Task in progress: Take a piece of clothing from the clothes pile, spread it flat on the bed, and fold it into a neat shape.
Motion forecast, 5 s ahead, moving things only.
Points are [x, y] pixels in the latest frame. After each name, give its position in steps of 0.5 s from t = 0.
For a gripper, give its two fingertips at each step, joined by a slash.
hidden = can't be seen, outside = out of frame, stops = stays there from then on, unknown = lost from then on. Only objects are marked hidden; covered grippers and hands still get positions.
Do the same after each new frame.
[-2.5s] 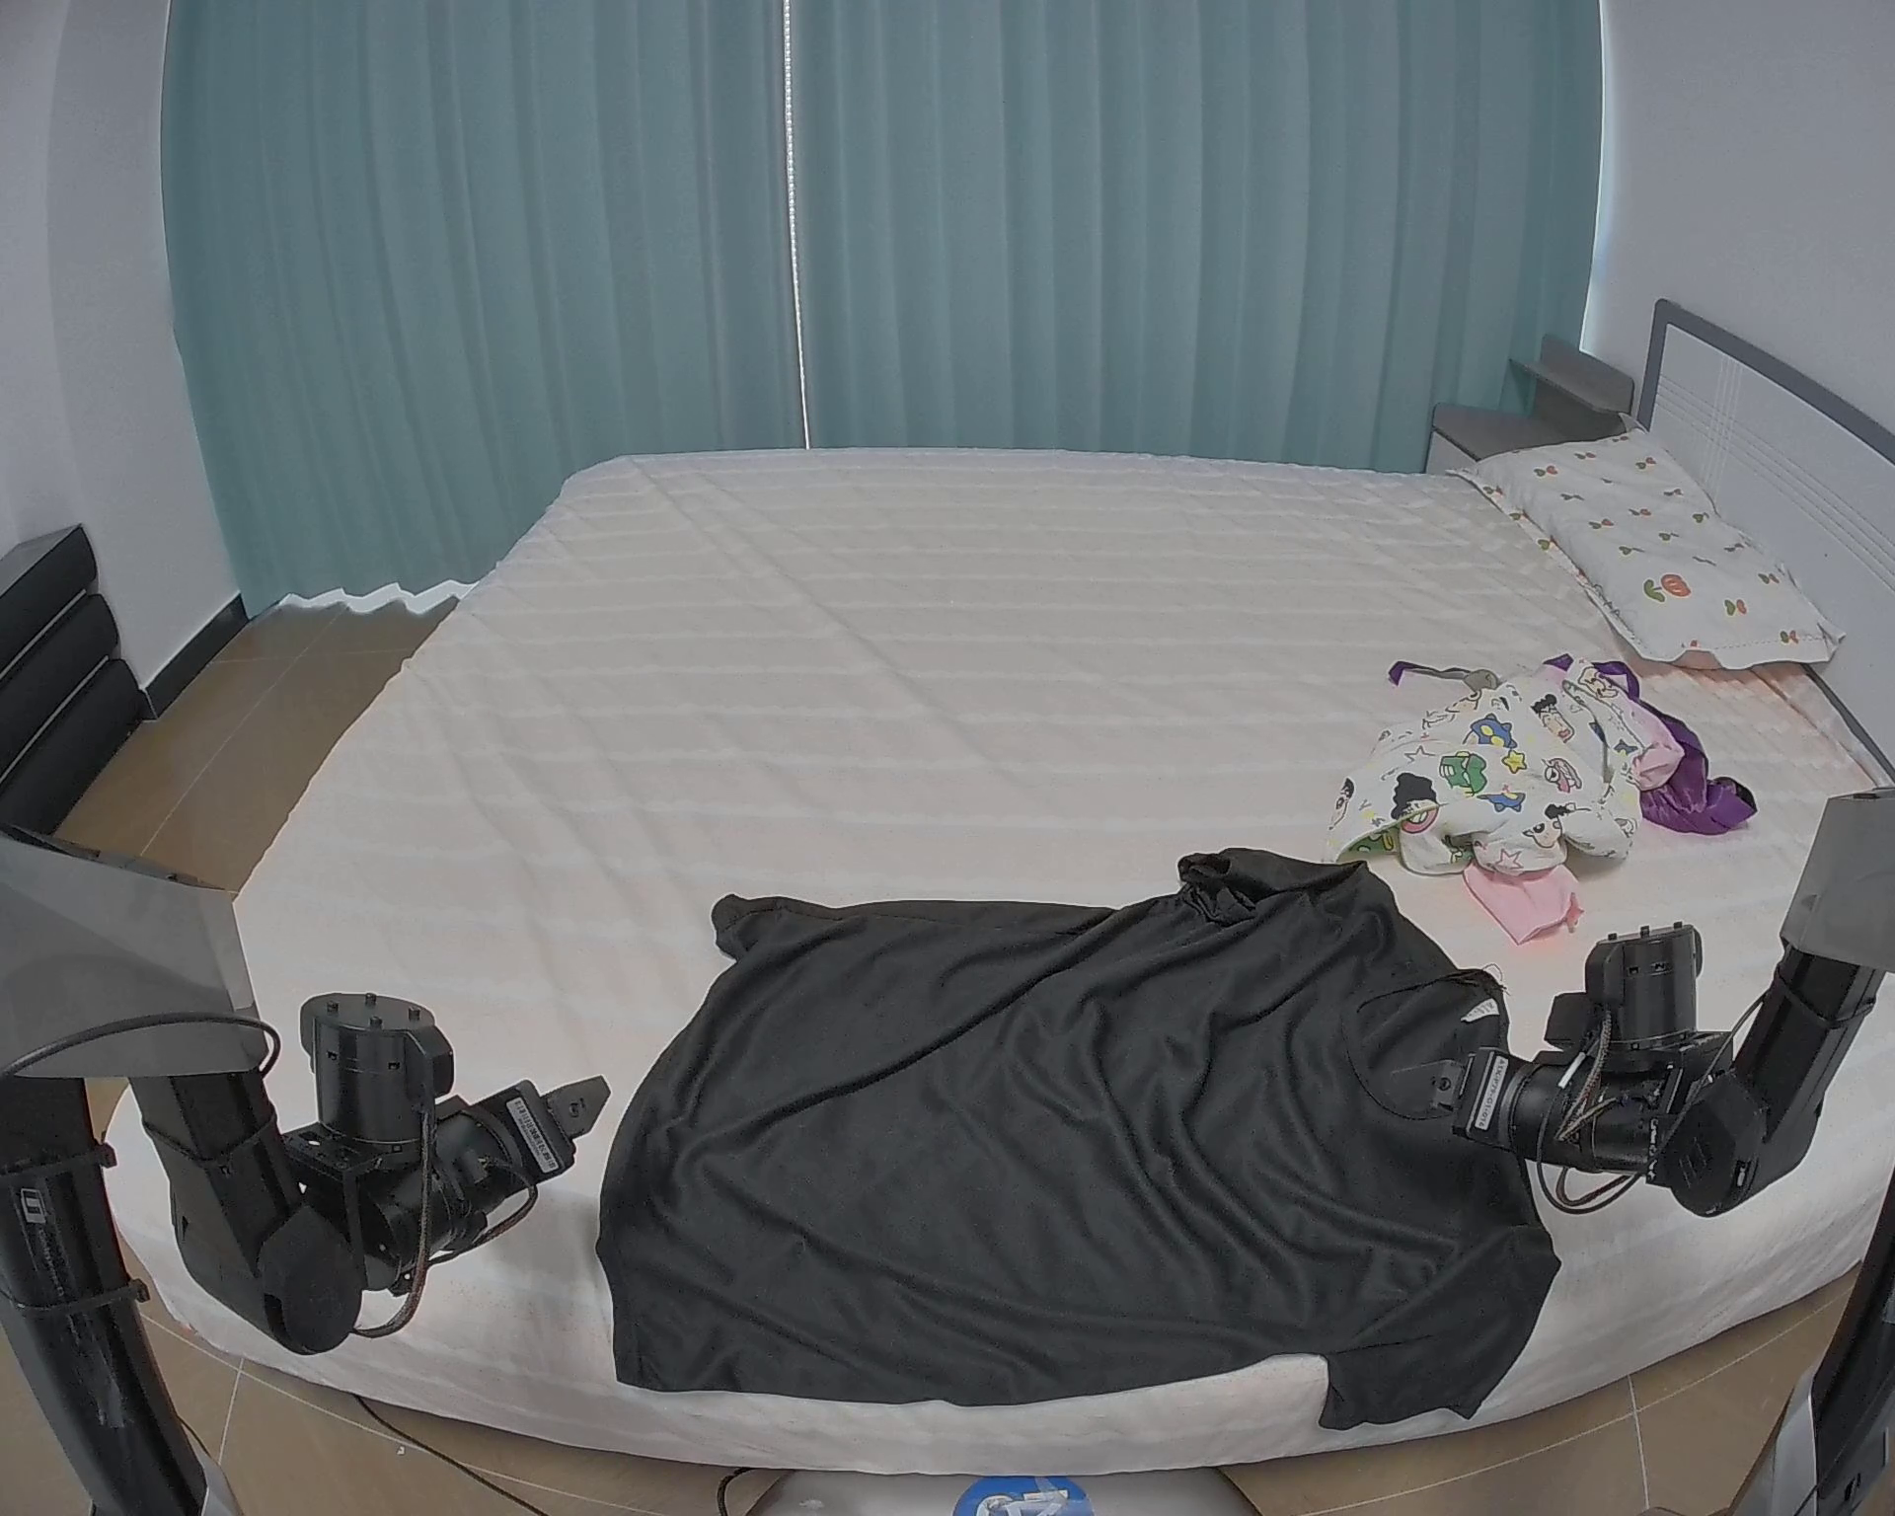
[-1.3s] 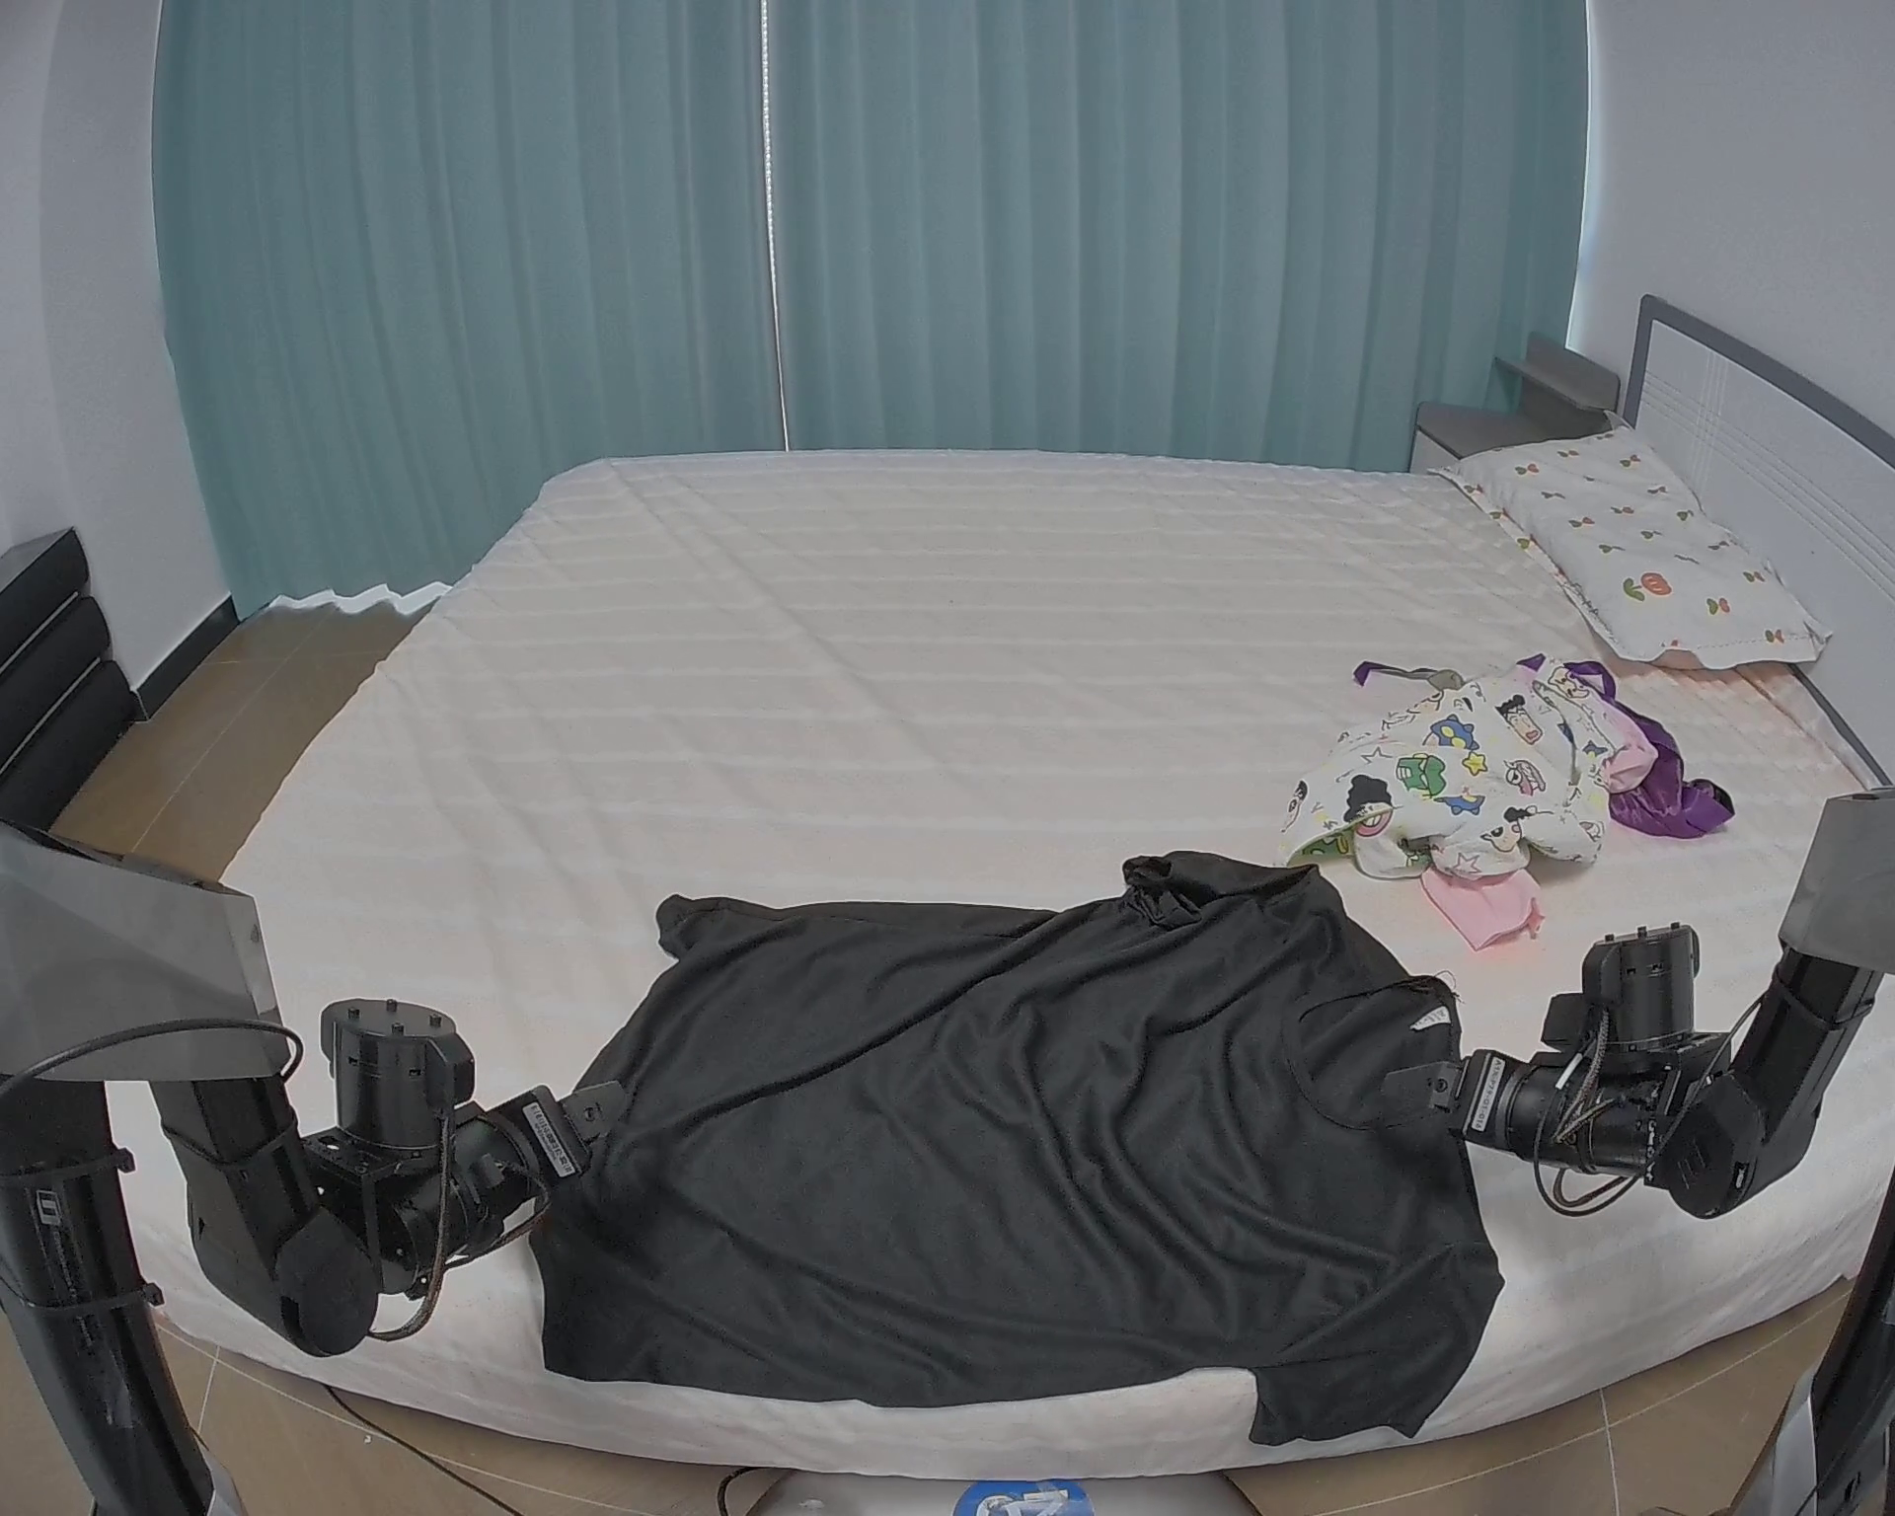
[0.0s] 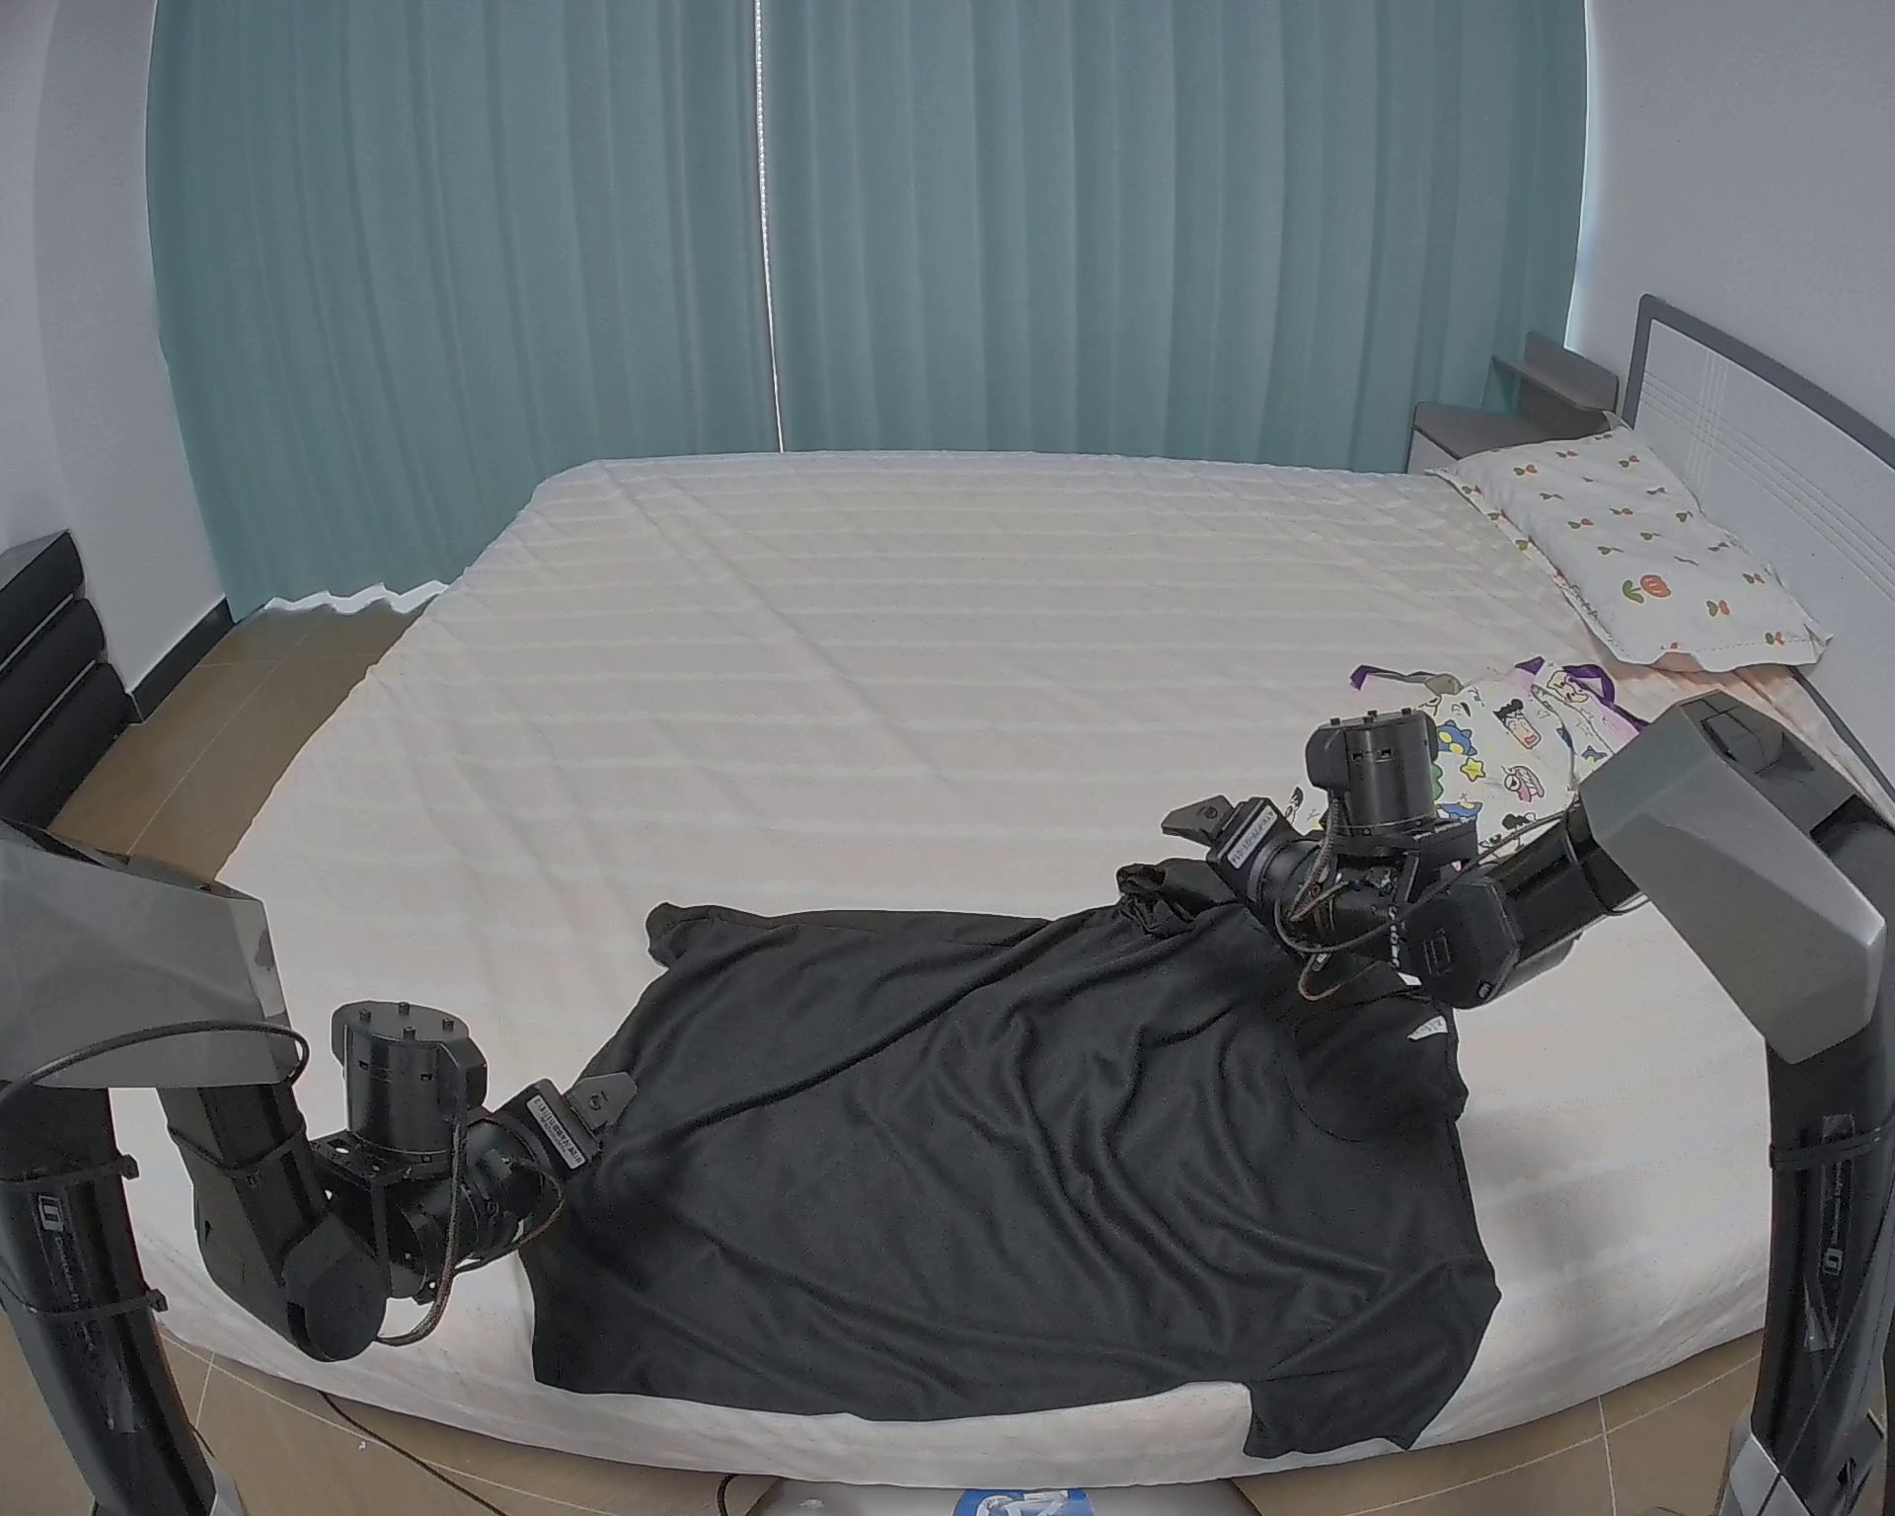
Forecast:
robot's left gripper: [527, 1156]/[629, 1085] [530, 1160]/[631, 1089] [529, 1160]/[630, 1088] [529, 1160]/[630, 1089] [530, 1165]/[631, 1094] [530, 1165]/[632, 1095] [530, 1165]/[632, 1095] [530, 1168]/[632, 1097] [530, 1169]/[632, 1099] [525, 1155]/[625, 1084] [513, 1061]/[612, 986]
robot's right gripper: [1171, 816]/[1250, 911] [1163, 803]/[1222, 909] [1212, 845]/[1215, 852] [1271, 786]/[1273, 792] [1196, 777]/[1238, 886] [1177, 786]/[1211, 900] [1194, 845]/[1196, 852] [1274, 756]/[1276, 762] [1298, 731]/[1302, 743] [1283, 715]/[1327, 814] [1269, 640]/[1308, 741]

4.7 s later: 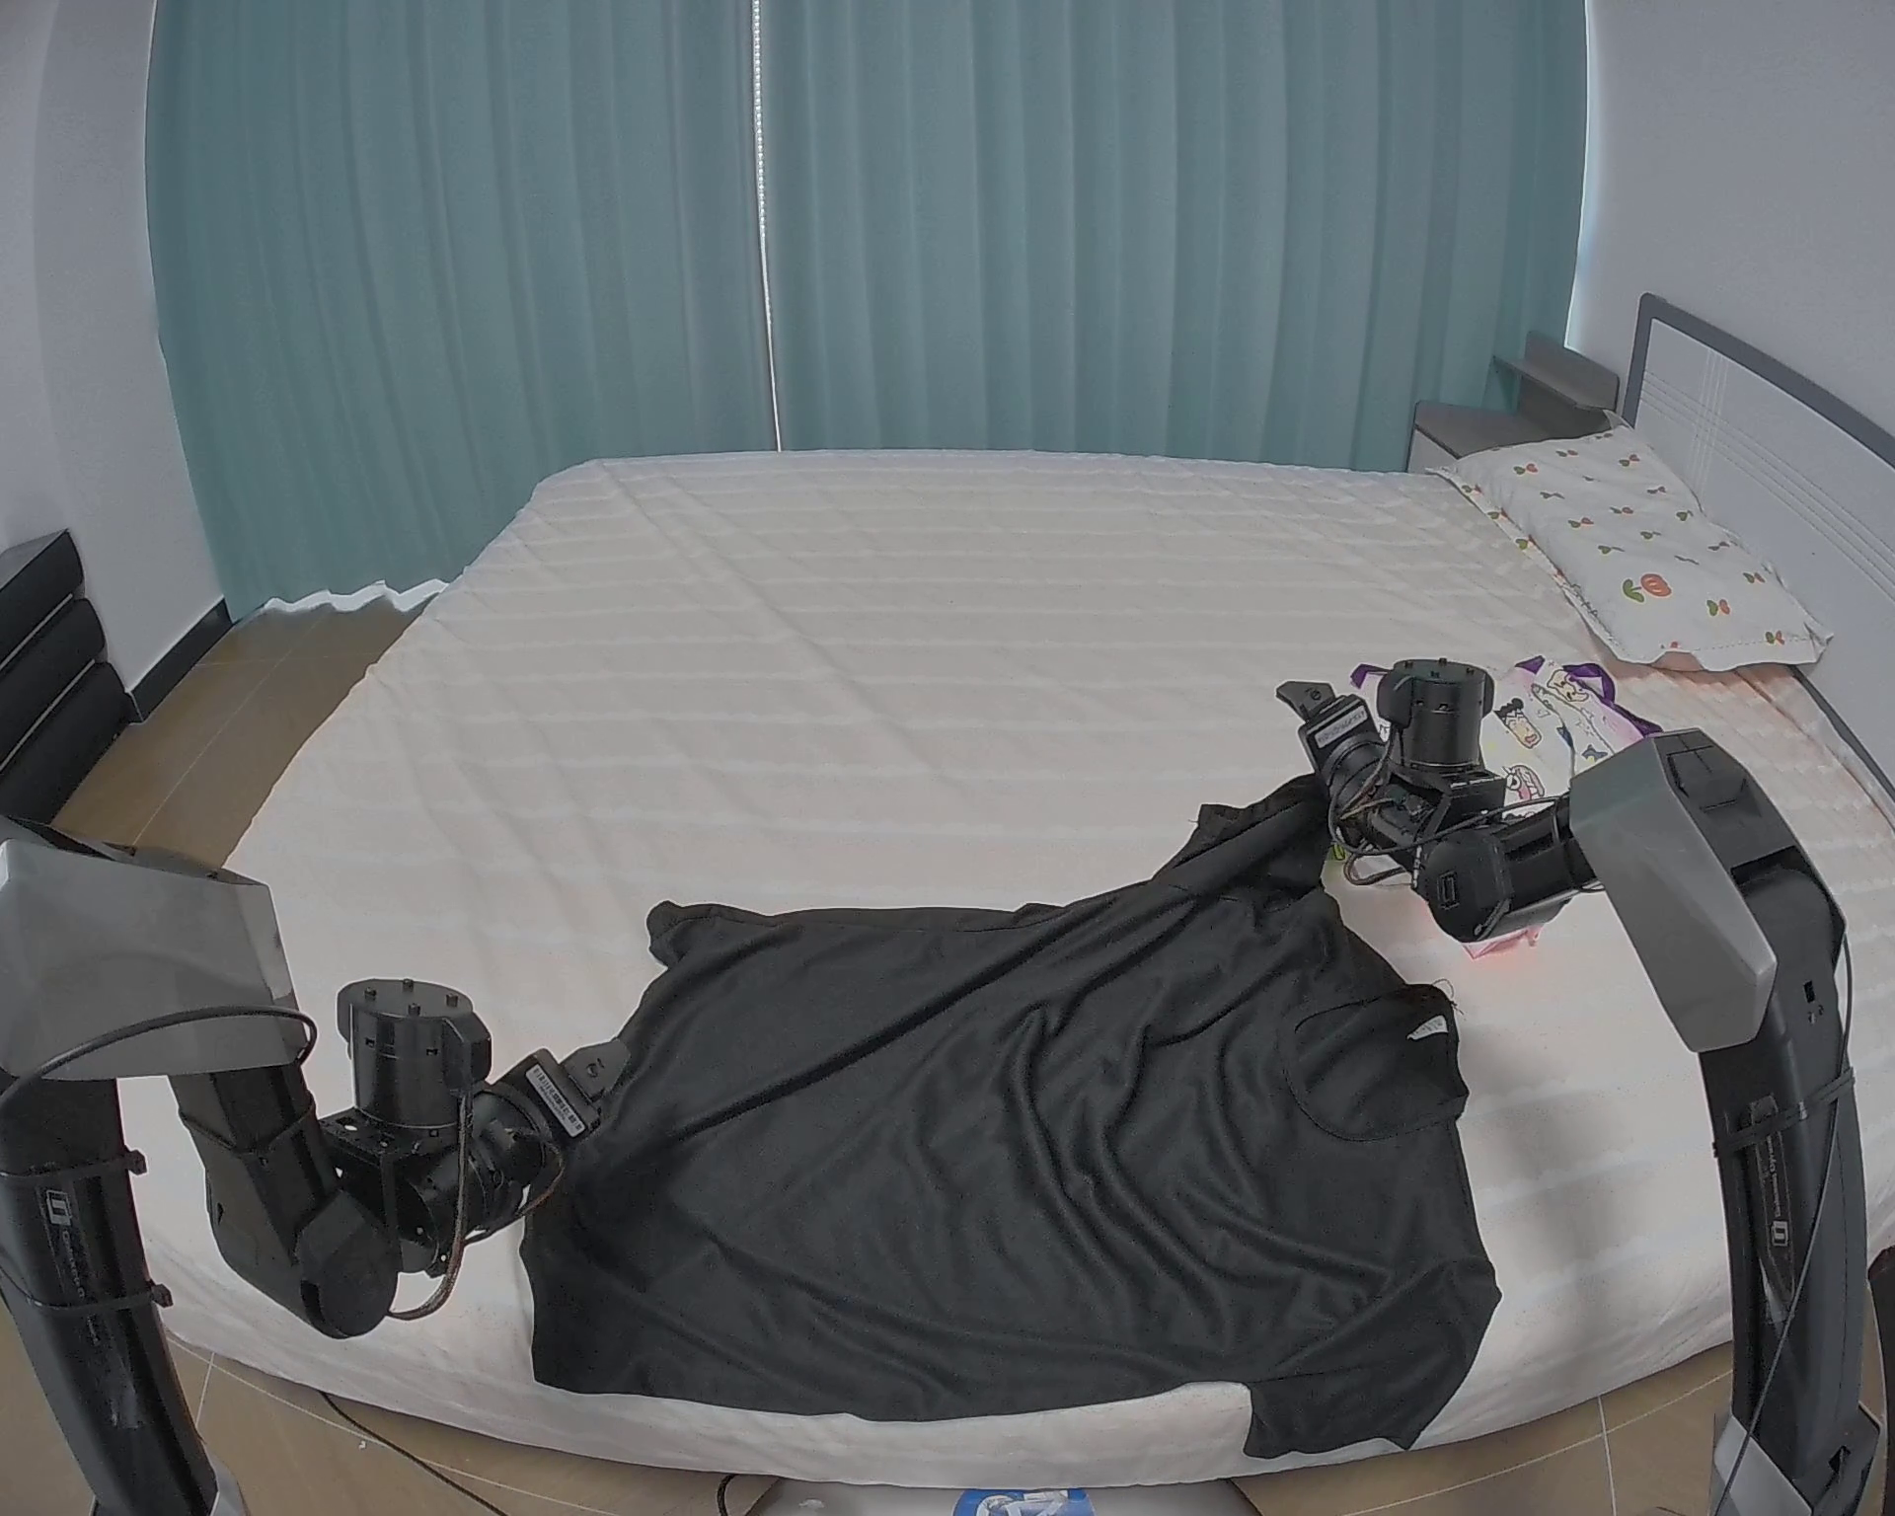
robot's left gripper: [521, 1116]/[620, 1041] [509, 1022]/[606, 944] [520, 1010]/[618, 934] [535, 972]/[634, 894] [590, 918]/[686, 840] [630, 947]/[723, 877] [673, 954]/[738, 909] [650, 891]/[655, 887] [615, 881]/[620, 877] [584, 881]/[611, 858] [550, 928]/[636, 857]
robot's right gripper: [1289, 675]/[1330, 776] [1269, 642]/[1315, 739] [1219, 733]/[1292, 805] [1269, 696]/[1319, 790] [1274, 838]/[1337, 930] [1291, 861]/[1356, 953] [1277, 869]/[1342, 959] [1267, 876]/[1332, 965] [1270, 874]/[1335, 961] [1275, 868]/[1345, 946] [1256, 856]/[1340, 913]

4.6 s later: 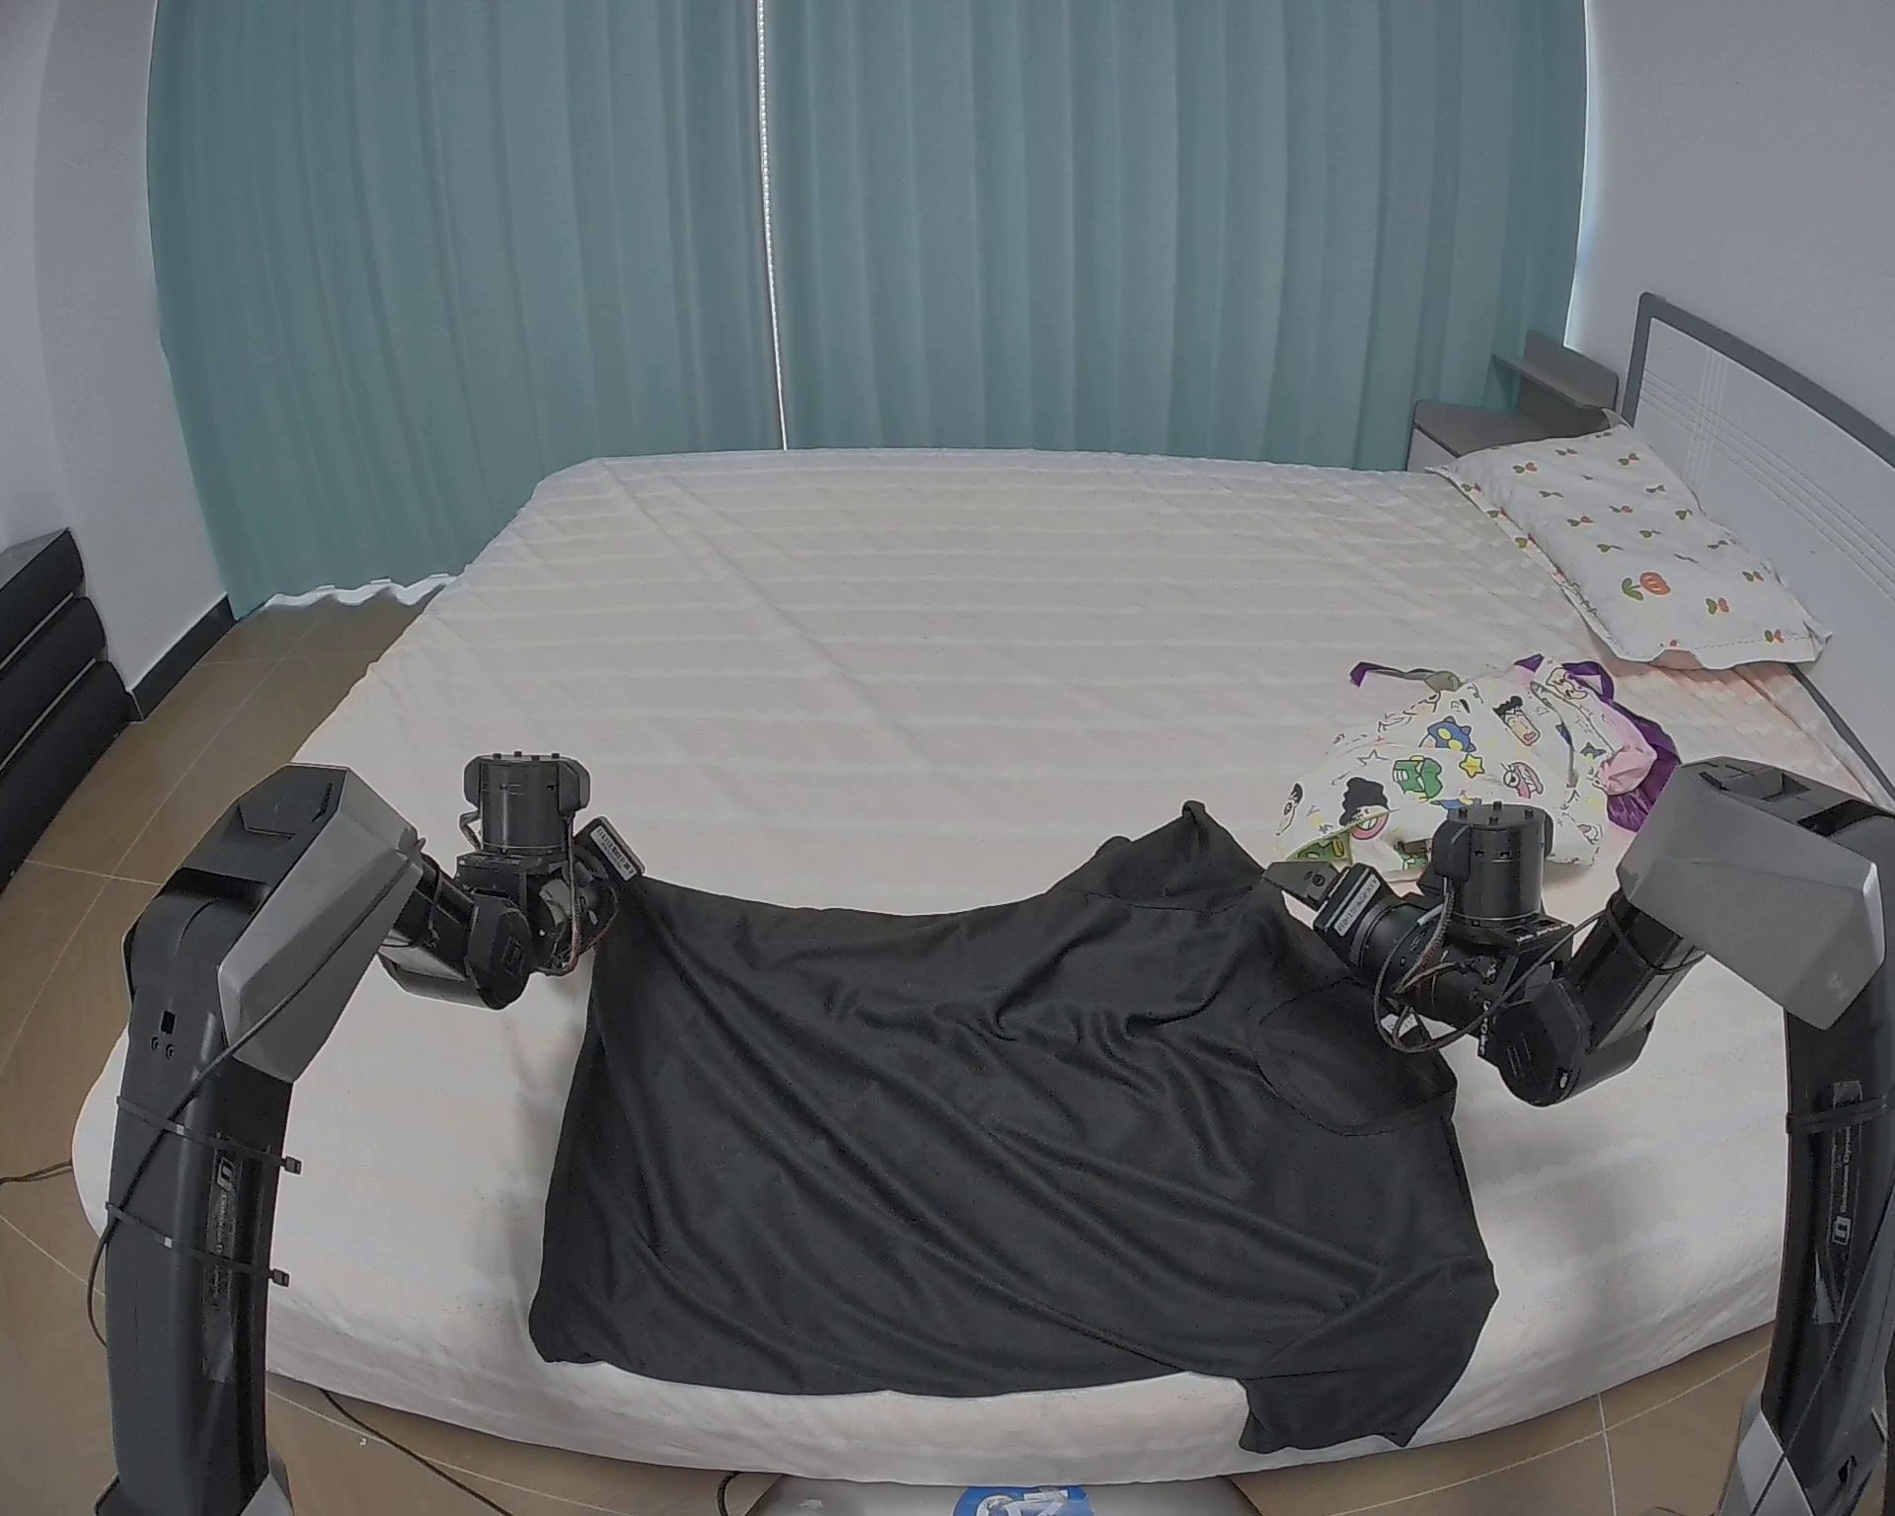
black T-shirt: [1010, 1128] [1010, 1132] [1014, 1131] [1019, 1125] [1019, 1122] [1019, 1122] [1019, 1113] [1022, 1039] [1022, 1027] stops
robot's left gripper: [568, 895]/[627, 845] [551, 931]/[638, 859] [562, 936]/[651, 865] [562, 942]/[650, 872] [552, 954]/[640, 882] [513, 992]/[605, 916] [503, 1132]/[602, 1057] [543, 1249]/[640, 1175] [563, 1224]/[657, 1151] [582, 1205]/[591, 1198] [538, 1252]/[543, 1249]
robot's right gripper: [1275, 864]/[1345, 941] [1248, 852]/[1332, 905] [1278, 858]/[1283, 862] [1315, 827]/[1319, 831] [1277, 802]/[1358, 859] [1312, 815]/[1394, 873] [1388, 972]/[1466, 1050] [1412, 1015]/[1485, 1099] [1409, 1015]/[1480, 1099] [1408, 1042]/[1485, 1119] [1411, 1122]/[1501, 1172]

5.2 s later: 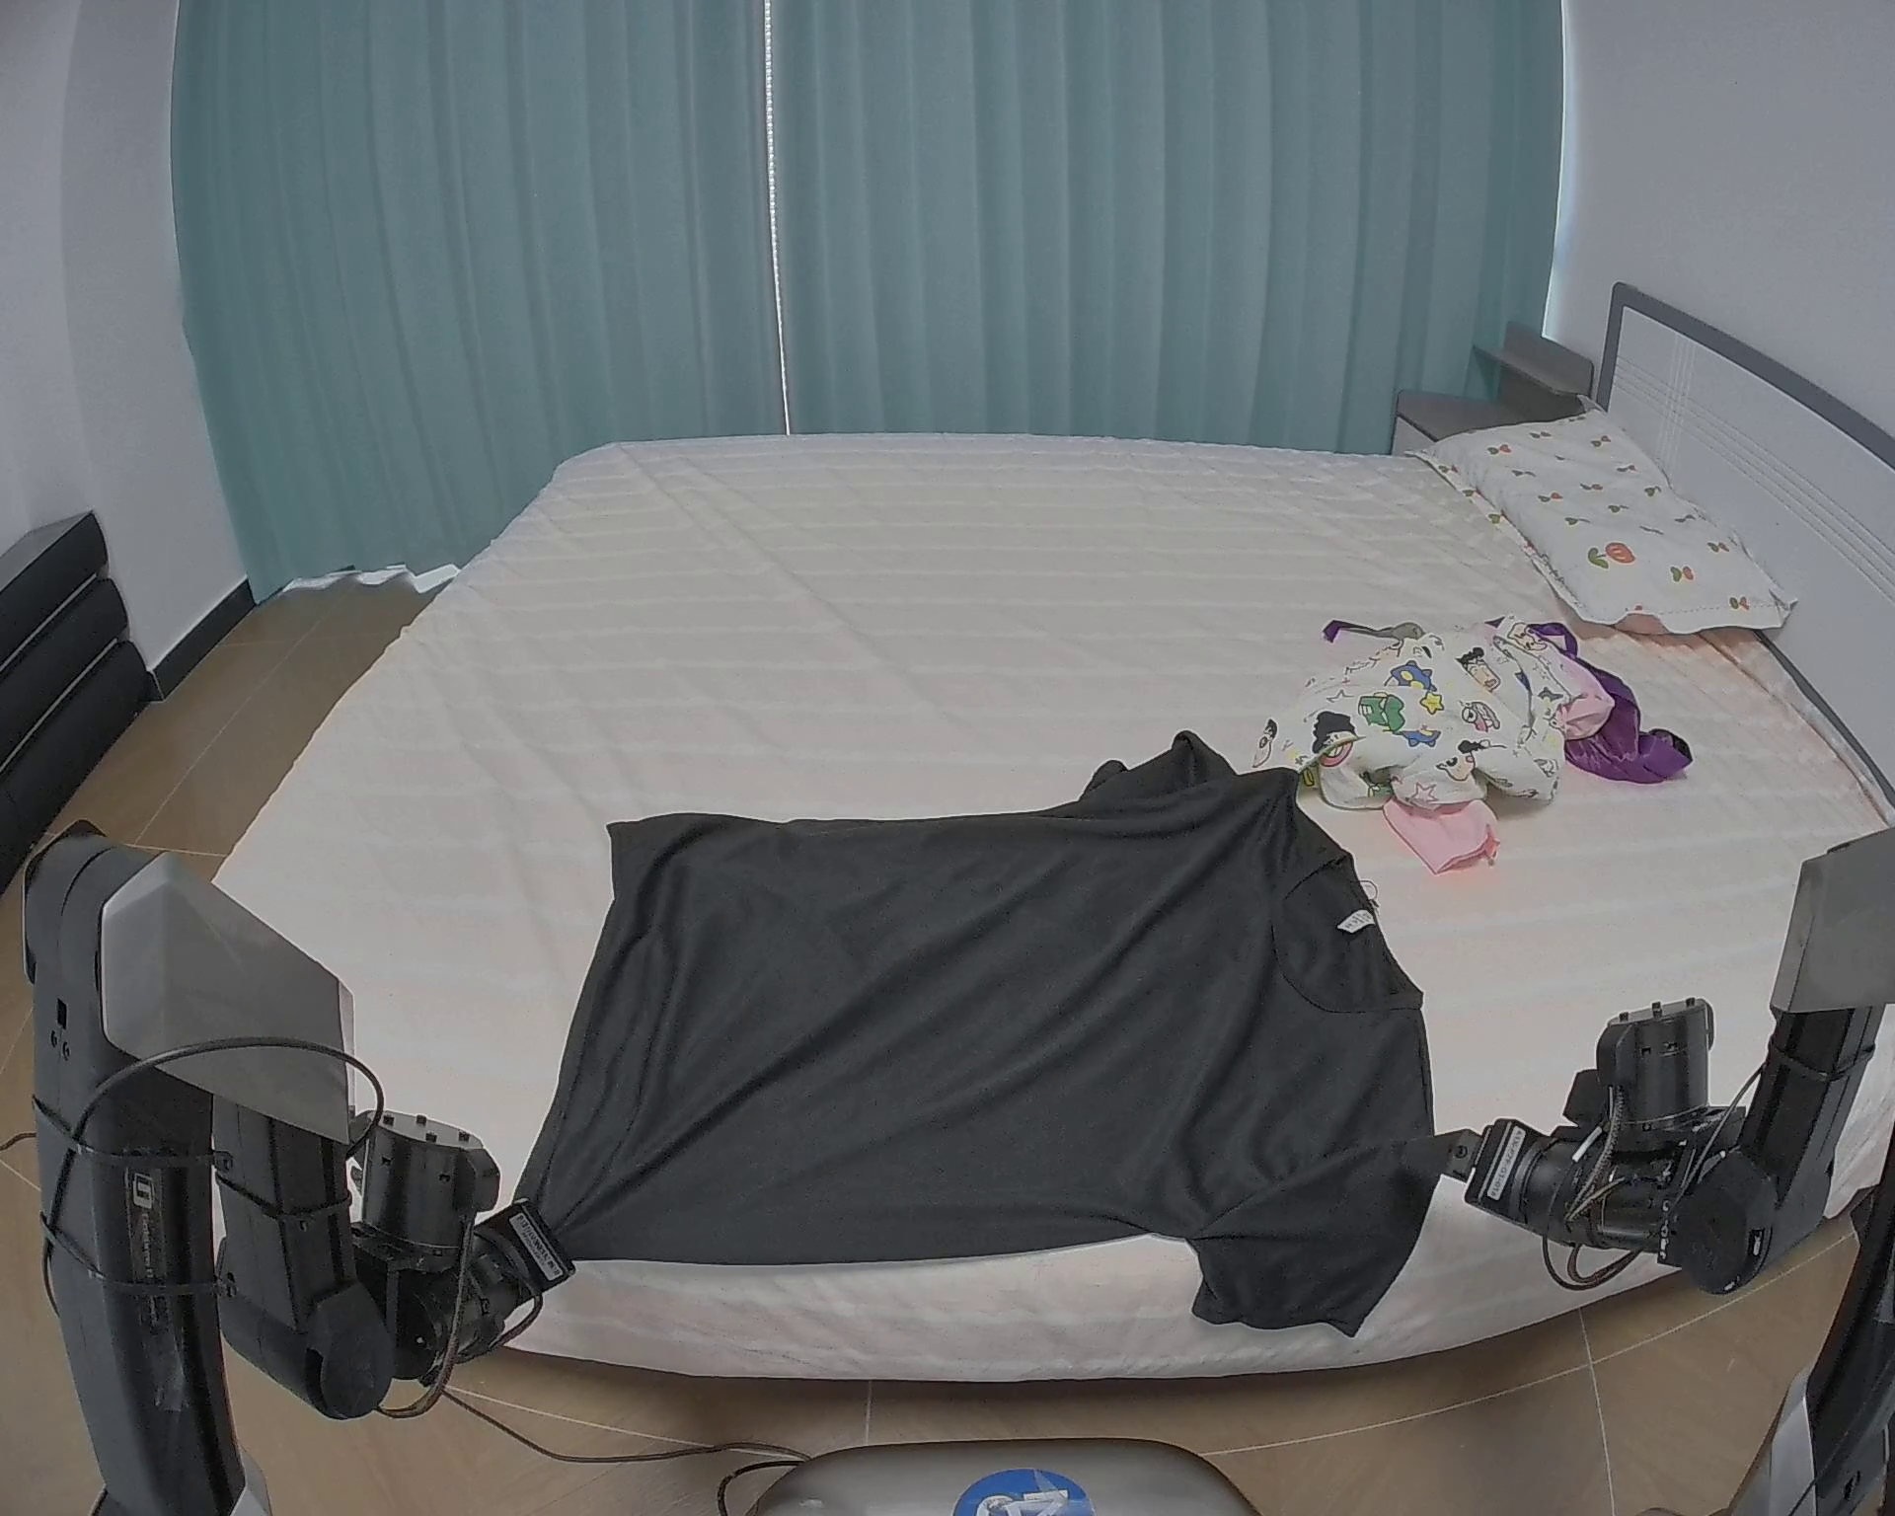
black T-shirt: [1001, 1030] [1001, 1030] [1001, 1030] [1004, 1030] [1010, 1037] [1011, 1041] [1010, 1042] [1010, 1056] [1011, 1080] [1012, 1104] [1019, 1104]
robot's left gripper: [525, 1248]/[531, 1245] [534, 1247]/[540, 1244] [537, 1243]/[542, 1239] [538, 1240]/[543, 1237] [548, 1250]/[553, 1247] [549, 1261]/[576, 1246] [497, 1239]/[598, 1176] [481, 1210]/[577, 1141] [483, 1213]/[578, 1144] stops
robot's right gripper: [1413, 1151]/[1506, 1193] [1368, 1173]/[1461, 1209] [1354, 1135]/[1433, 1176] [1428, 1173]/[1433, 1175] [1460, 1204]/[1465, 1206] [1441, 1198]/[1485, 1209] [1428, 1125]/[1511, 1178] [1429, 1088]/[1504, 1154] [1421, 1095]/[1498, 1159] [1413, 1104]/[1491, 1166] [1411, 1114]/[1490, 1175]

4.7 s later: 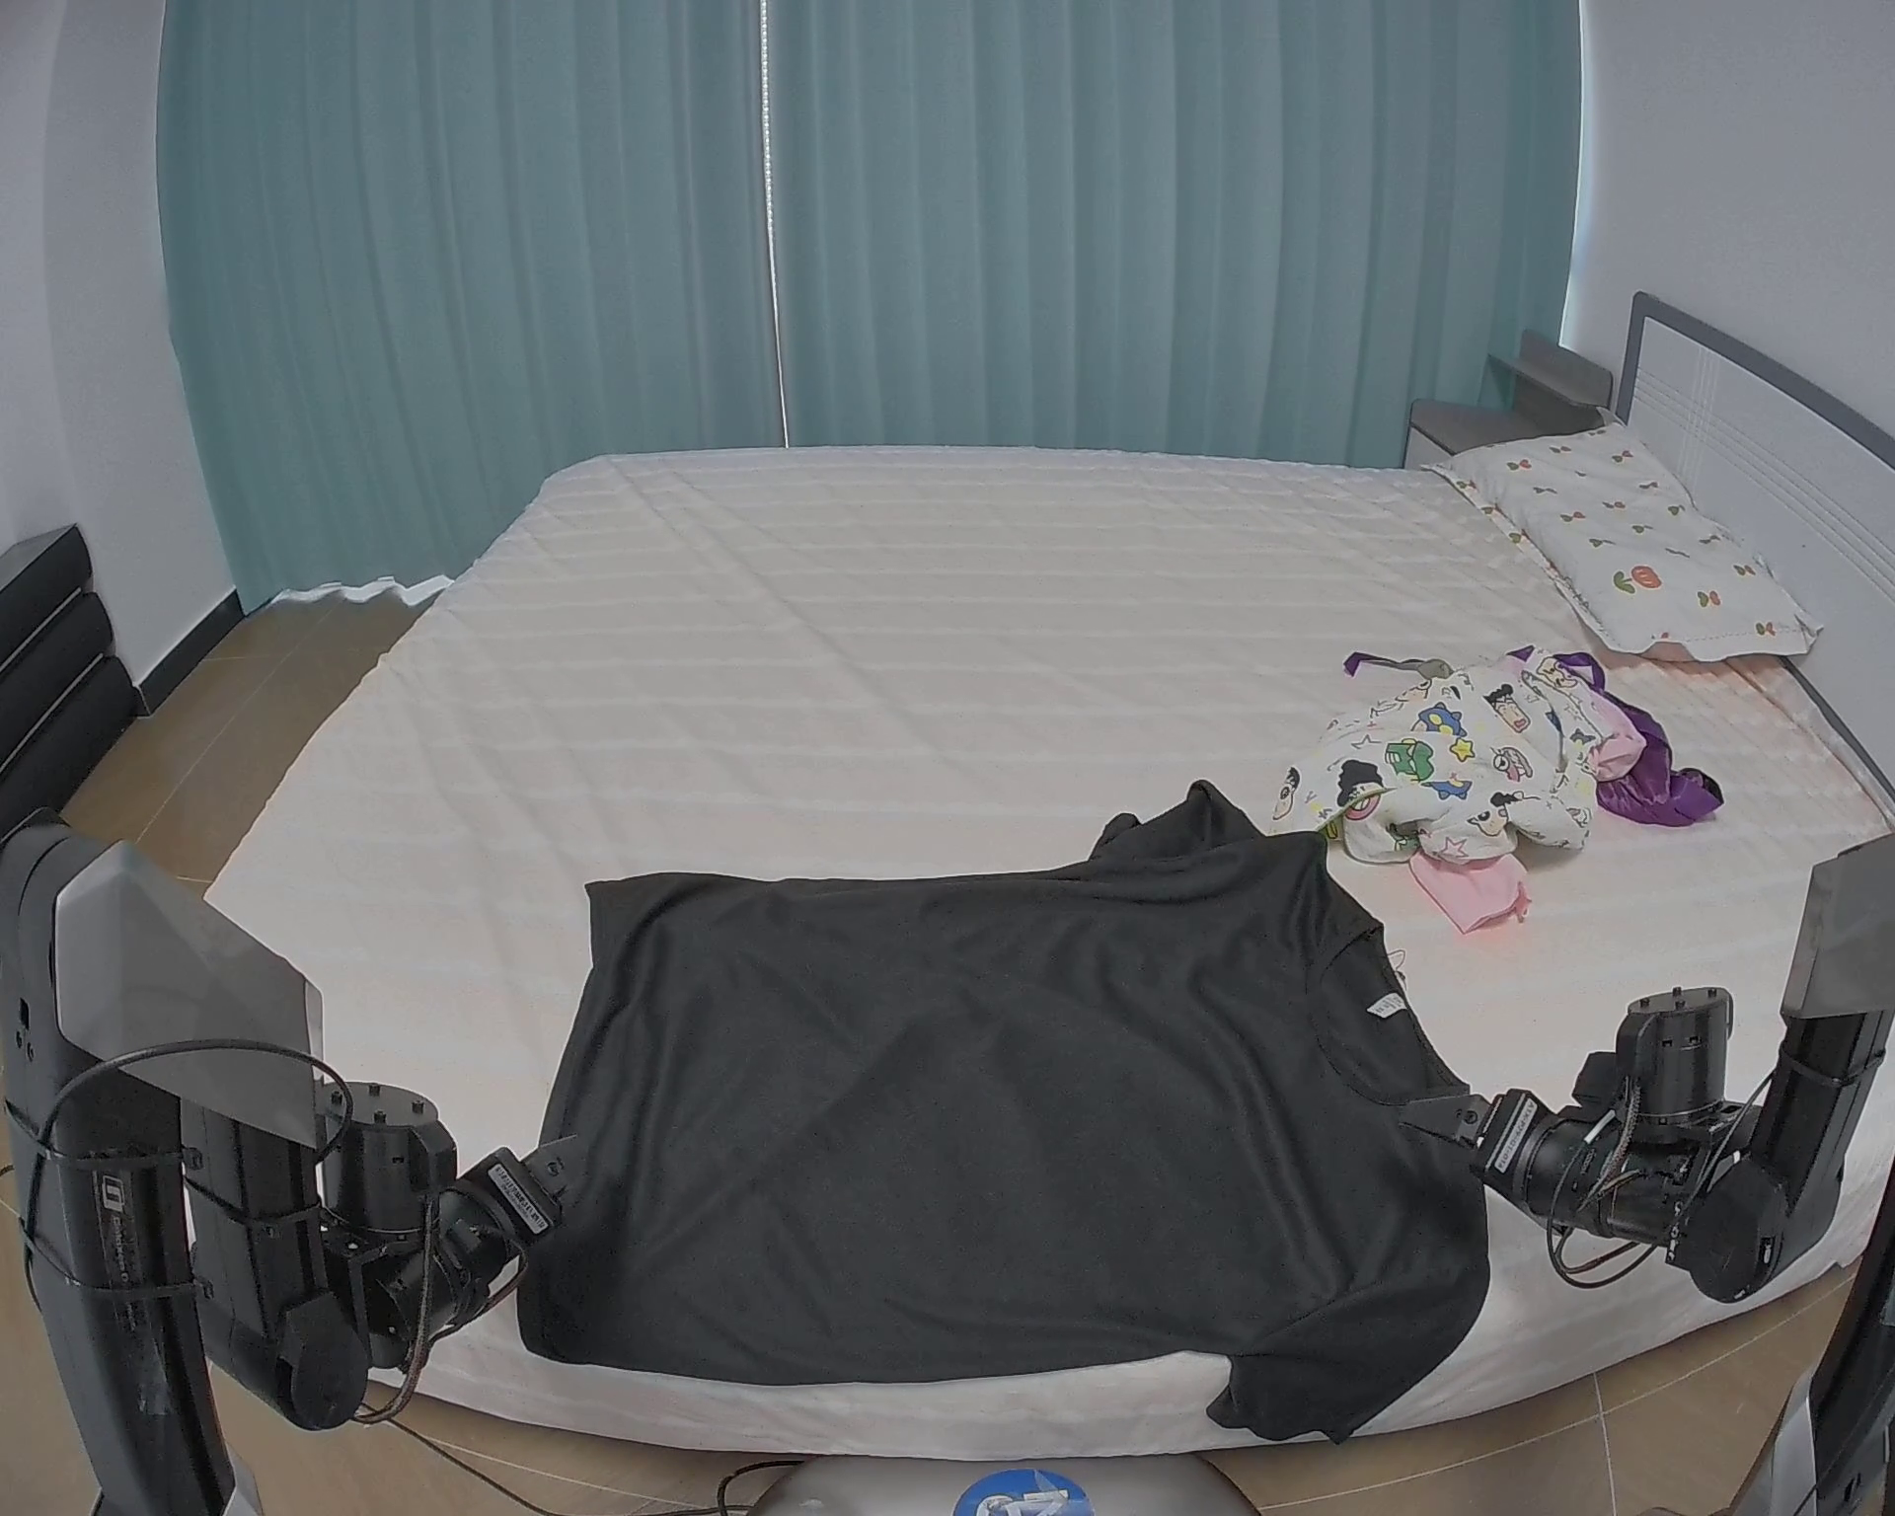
black T-shirt: [1013, 1113] [1023, 1097] [1032, 1081] [1035, 1063] [1032, 1043] [1030, 1030] stops
robot's left gripper: [482, 1217]/[578, 1149] [495, 1233]/[592, 1164] [512, 1246]/[607, 1174] [515, 1259]/[612, 1188] [559, 1291]/[660, 1225] [583, 1265]/[686, 1208] [592, 1250]/[688, 1195] [610, 1213]/[616, 1210] [596, 1155]/[601, 1150] stops
robot's right gripper: [1412, 1109]/[1490, 1171] [1411, 1115]/[1490, 1176] [1413, 1115]/[1492, 1176] [1409, 1127]/[1489, 1186] [1407, 1131]/[1487, 1190] [1400, 1132]/[1481, 1190] [1395, 1131]/[1477, 1188] [1395, 1136]/[1477, 1193] [1422, 1131]/[1503, 1185] [1428, 1086]/[1505, 1144] [1448, 1076]/[1452, 1079]

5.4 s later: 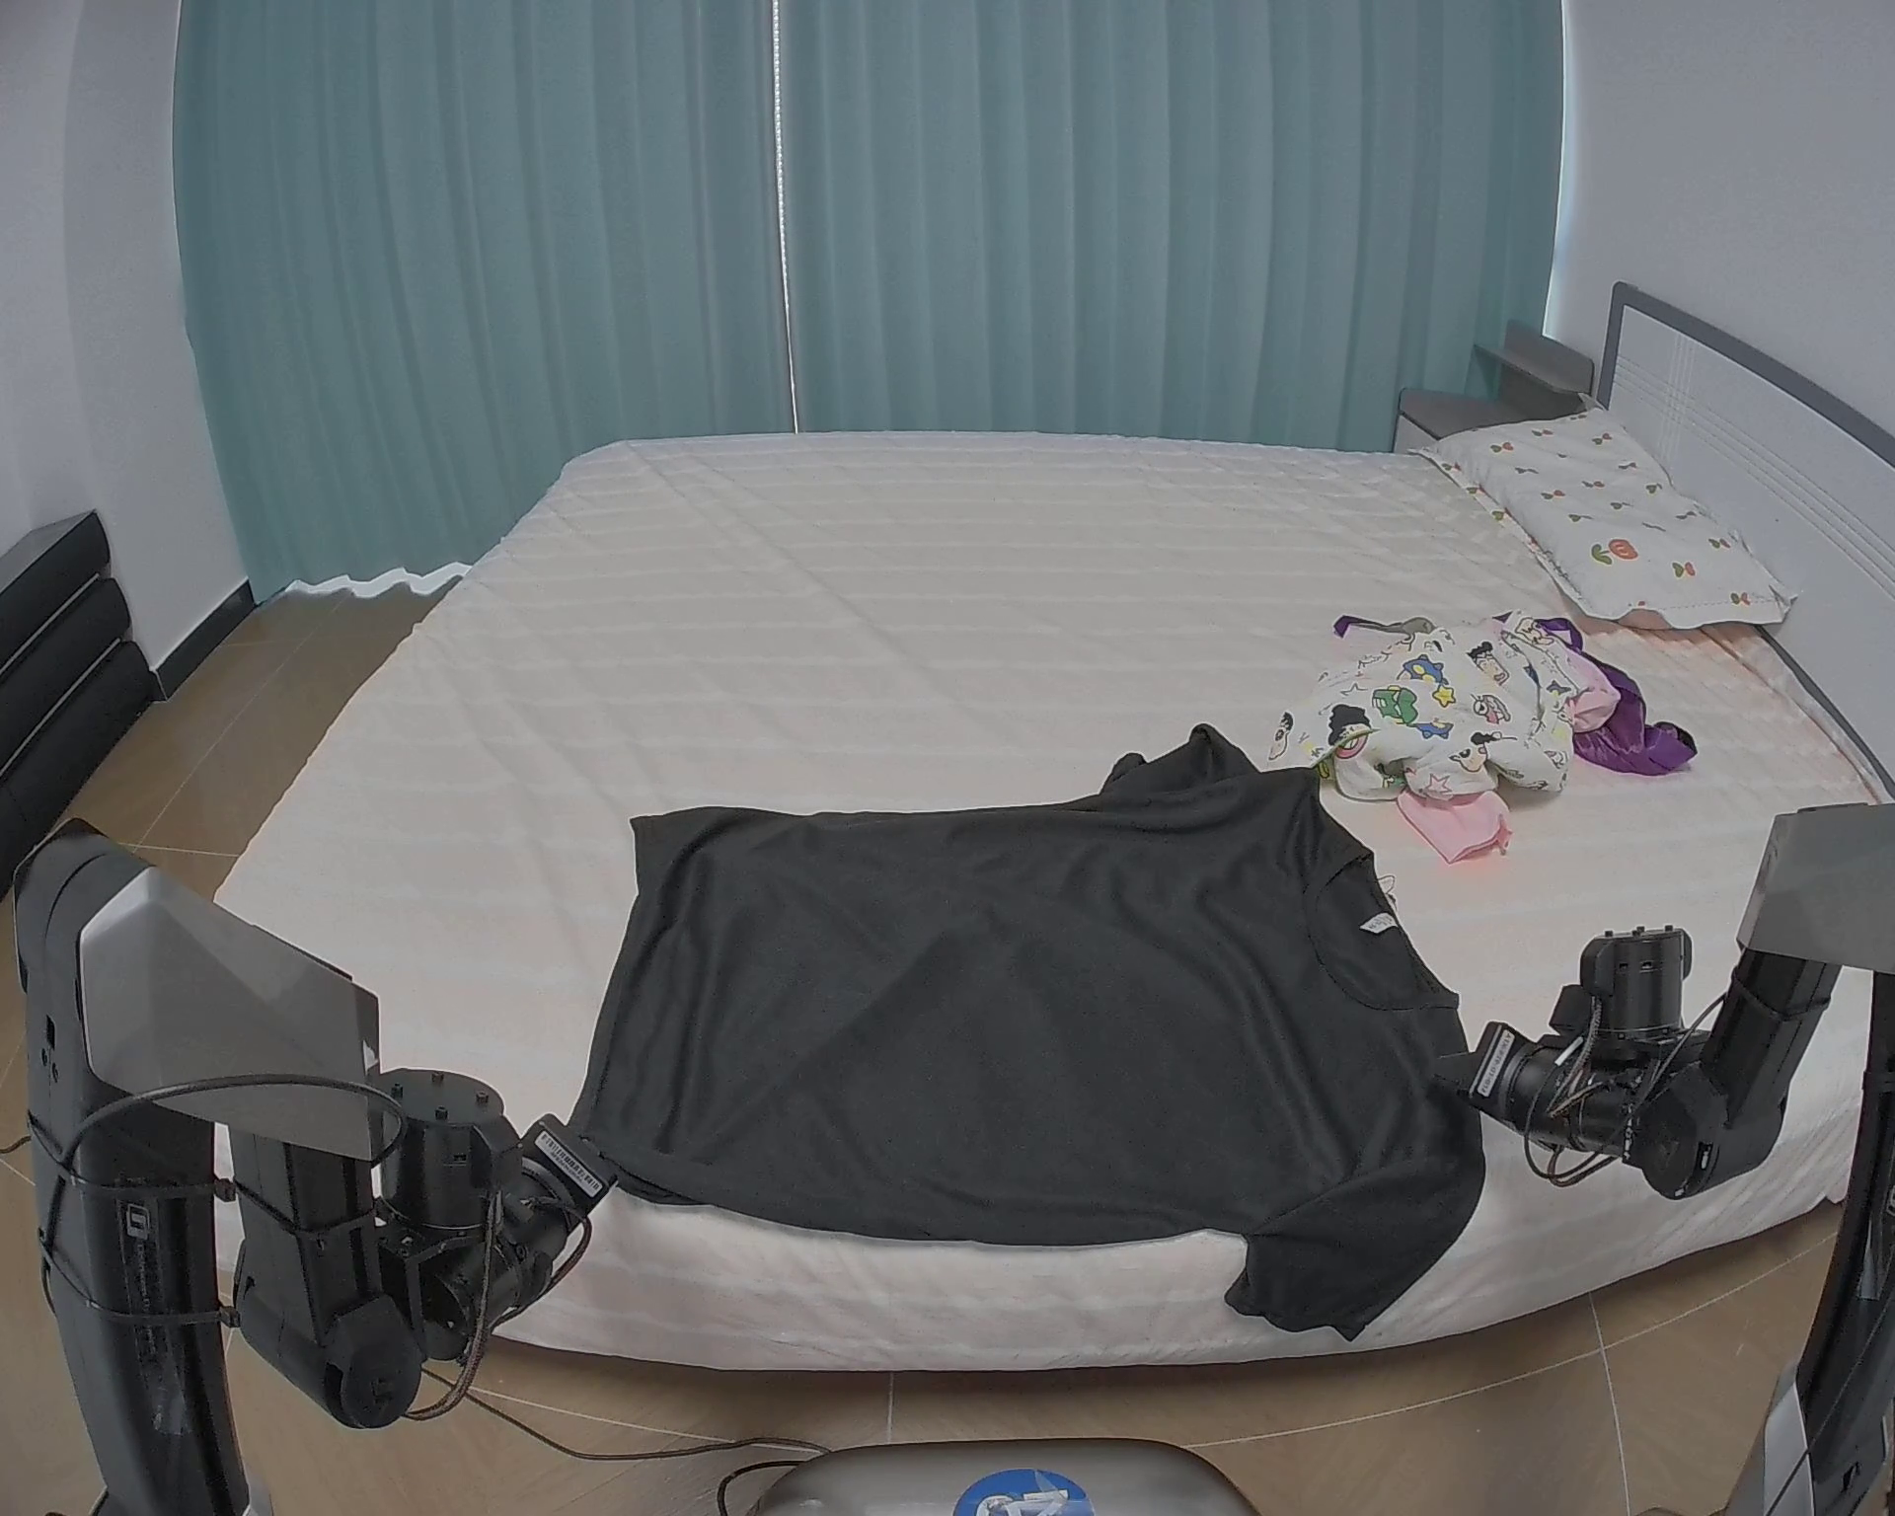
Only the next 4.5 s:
robot's right gripper: [1446, 1059]/[1487, 1085] [1426, 1060]/[1504, 1111] [1423, 1073]/[1467, 1101] [1455, 1011]/[1459, 1014] [1376, 928]/[1444, 970] [1413, 1026]/[1492, 1078] [1395, 1091]/[1477, 1134] [1415, 1073]/[1420, 1076] [1394, 1025]/[1429, 1050] [1400, 1113]/[1484, 1150]

